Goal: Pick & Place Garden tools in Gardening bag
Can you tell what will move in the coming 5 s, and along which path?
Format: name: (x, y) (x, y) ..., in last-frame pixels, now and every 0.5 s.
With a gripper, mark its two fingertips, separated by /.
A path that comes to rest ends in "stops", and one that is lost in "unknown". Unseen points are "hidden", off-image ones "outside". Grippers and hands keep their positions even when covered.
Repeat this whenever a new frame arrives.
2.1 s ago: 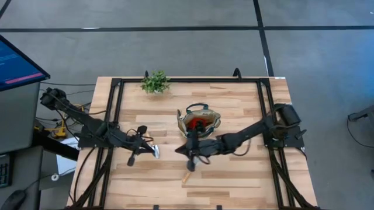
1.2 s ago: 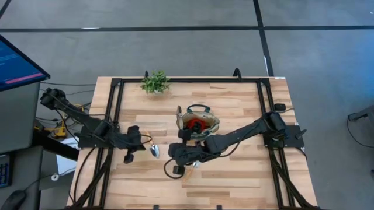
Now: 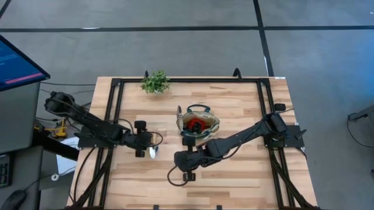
wide trowel with wooden handle: (154, 145) (160, 146) (160, 147) (160, 147) (160, 147) (161, 147) (163, 148) (164, 149) (163, 149) (165, 147) (166, 147)
robot's left gripper: (151, 135)/(151, 142) (157, 138)/(157, 145) (160, 140)/(159, 147) (158, 144)/(159, 151) (157, 149)/(158, 155) (156, 150)/(158, 155) (159, 152)/(160, 154) (160, 153)/(160, 153) (161, 153)/(161, 153) (161, 150)/(161, 151) (162, 149)/(162, 149)
robot's right gripper: (179, 161)/(179, 161) (180, 163)/(180, 163) (181, 162)/(181, 162) (181, 161)/(181, 161) (181, 162)/(181, 162) (181, 162)/(181, 162) (183, 162)/(183, 162) (183, 162)/(183, 162) (184, 160)/(184, 160) (182, 153)/(182, 153) (187, 147)/(187, 147)

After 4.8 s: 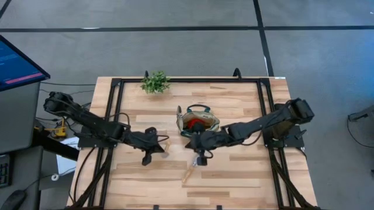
wide trowel with wooden handle: (167, 148) (165, 146) (165, 144) (162, 149) (164, 152) (170, 158) (170, 159) (169, 162) (169, 162) (171, 160) (176, 157)
robot's left gripper: (164, 151)/(164, 151) (161, 147)/(161, 147) (161, 145)/(161, 145) (159, 151)/(159, 151) (161, 154)/(161, 154) (167, 160)/(167, 160) (166, 162)/(166, 162) (165, 163)/(165, 163) (166, 163)/(166, 163) (169, 161)/(169, 162) (169, 155)/(168, 156)
robot's right gripper: (185, 148)/(185, 148) (187, 147)/(187, 147) (178, 148)/(178, 148) (173, 148)/(172, 148) (174, 153)/(172, 149) (176, 153)/(174, 151) (177, 150)/(176, 147) (175, 150)/(173, 147) (175, 150)/(174, 149) (179, 148)/(178, 147) (184, 148)/(183, 146)

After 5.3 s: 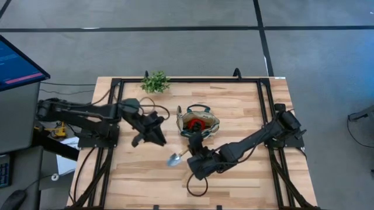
wide trowel with wooden handle: (181, 155) (190, 149) (200, 143) (206, 139) (206, 140) (206, 140) (206, 140) (207, 140) (207, 139) (207, 138) (207, 131)
robot's left gripper: (166, 144)/(164, 146) (166, 141)/(164, 144) (172, 138)/(171, 141) (189, 129)/(188, 134) (199, 132)/(196, 143) (205, 139)/(201, 148) (205, 140)/(202, 147) (209, 140)/(207, 146) (208, 143)/(208, 145) (208, 142)/(208, 142) (208, 127)/(208, 127)
robot's right gripper: (189, 148)/(188, 146) (194, 150)/(193, 148) (202, 147)/(202, 144) (208, 144)/(208, 142) (209, 147)/(208, 145) (211, 150)/(210, 148) (210, 150)/(209, 148) (210, 149)/(209, 147) (210, 149)/(209, 147) (212, 153)/(209, 143) (222, 143)/(221, 136)

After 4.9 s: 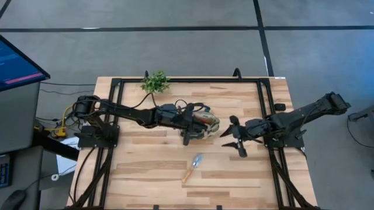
wide trowel with wooden handle: (207, 131) (206, 130) (203, 130) (203, 133) (204, 134) (203, 133) (200, 128) stops
robot's left gripper: (207, 128)/(207, 128) (207, 123)/(208, 123) (205, 123)/(205, 123) (204, 129)/(204, 129) (205, 133)/(205, 133) (205, 129)/(205, 129) (201, 124)/(201, 124) stops
robot's right gripper: (221, 146)/(219, 138) (223, 139)/(222, 138) (222, 140)/(222, 140) (221, 139)/(221, 139) (221, 139)/(221, 139) (221, 139)/(221, 139) (221, 139)/(221, 139) (221, 139)/(221, 139) (219, 142)/(219, 142) (203, 140)/(203, 140) (201, 133)/(201, 133)

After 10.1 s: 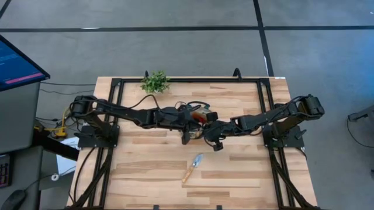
robot's left gripper: (201, 126)/(201, 126) (203, 128)/(203, 128) (203, 128)/(203, 128) (203, 121)/(204, 125) (195, 119)/(194, 125) (187, 155)/(187, 156) (172, 158)/(172, 158) (168, 158)/(168, 158) (167, 160)/(167, 160) (173, 164)/(173, 164) (184, 168)/(184, 168)
robot's right gripper: (202, 132)/(202, 132) (202, 132)/(202, 132) (202, 133)/(202, 133) (209, 134)/(208, 133) (216, 139)/(216, 139) (213, 151)/(213, 151) (206, 158)/(206, 158) (211, 160)/(211, 160) (202, 164)/(202, 164) (197, 167)/(197, 167) (197, 168)/(197, 168)

